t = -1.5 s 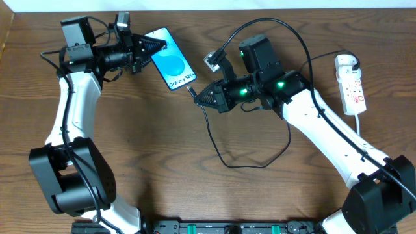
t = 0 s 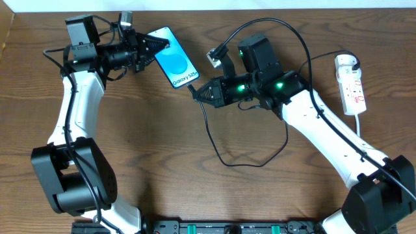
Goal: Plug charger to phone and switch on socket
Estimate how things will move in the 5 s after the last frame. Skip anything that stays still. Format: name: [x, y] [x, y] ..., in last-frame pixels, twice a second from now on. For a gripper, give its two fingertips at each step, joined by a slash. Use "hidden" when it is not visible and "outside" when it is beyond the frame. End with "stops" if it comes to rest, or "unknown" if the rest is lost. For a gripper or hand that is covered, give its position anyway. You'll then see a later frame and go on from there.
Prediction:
blue-screen Galaxy phone: [173, 57] [172, 57] [172, 56] [171, 56] [170, 55] [170, 55] [175, 58] [180, 70] [184, 89] [186, 103] [187, 109]
black charger cable: [287, 135] [285, 134] [284, 133] [284, 133] [283, 133] [282, 133] [282, 134] [285, 137] [290, 141] [293, 143] [292, 145]
robot's left gripper: [170, 45]/[170, 44] [170, 45]/[170, 44] [169, 44]/[169, 43] [169, 43]/[169, 43] [169, 44]/[169, 43] [169, 44]/[169, 43] [176, 47]/[176, 47] [178, 58]/[178, 57] [186, 85]/[187, 85] [182, 92]/[183, 92] [185, 101]/[186, 100]
robot's right gripper: [195, 95]/[195, 95] [194, 93]/[194, 93] [193, 91]/[193, 91] [192, 89]/[192, 89] [191, 91]/[191, 91] [190, 91]/[190, 91] [196, 87]/[203, 87] [224, 79]/[232, 80] [234, 83]/[244, 84] [241, 88]/[252, 89] [240, 93]/[252, 94]

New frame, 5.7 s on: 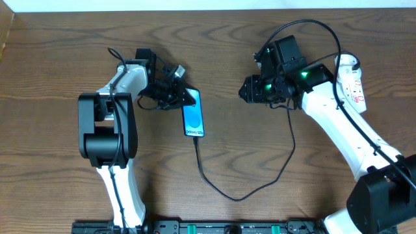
robot's left gripper: [192, 103]/[193, 102] [186, 105]/[192, 103] [183, 105]/[190, 102] [178, 103]/[186, 100] [175, 102]/[185, 99] [158, 99]/[169, 94] [129, 68]/[158, 60] stops
robot's right gripper: [240, 93]/[253, 94] [241, 94]/[253, 94] [241, 94]/[254, 94] [241, 94]/[254, 94] [241, 94]/[254, 94] [241, 94]/[255, 94] [255, 87]/[266, 88] [288, 77]/[288, 77] [312, 75]/[312, 75] [331, 77]/[331, 77] [378, 64]/[378, 64]

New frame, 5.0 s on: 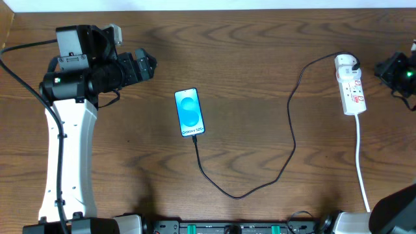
robot's right gripper: [378, 64]/[378, 64] [377, 76]/[377, 76] [367, 77]/[367, 77] [363, 77]/[363, 77] [360, 78]/[360, 78] [359, 80]/[359, 80] [358, 81]/[358, 81] [358, 80]/[358, 80] [394, 67]/[394, 67] [331, 63]/[336, 64] [299, 80]/[333, 77]

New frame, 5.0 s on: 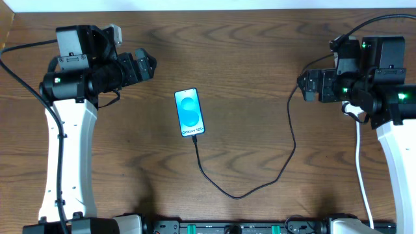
robot's right gripper: [299, 80]/[333, 77] [299, 80]/[334, 77] [299, 80]/[334, 77] [299, 80]/[334, 77] [299, 80]/[334, 77] [302, 80]/[337, 77] [309, 77]/[348, 72] [310, 102]/[351, 92] [305, 127]/[343, 117] [299, 136]/[336, 126] [299, 136]/[336, 126]

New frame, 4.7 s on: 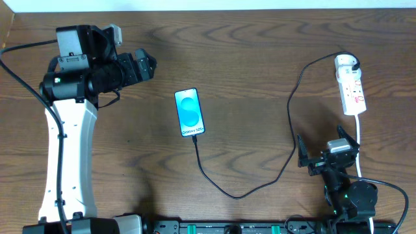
robot's left gripper: [127, 67]/[157, 60] [127, 67]/[157, 60] [127, 67]/[157, 60] [124, 66]/[154, 59] [102, 87]/[140, 81] [108, 108]/[144, 106] [113, 125]/[147, 123] [113, 130]/[147, 128] stops

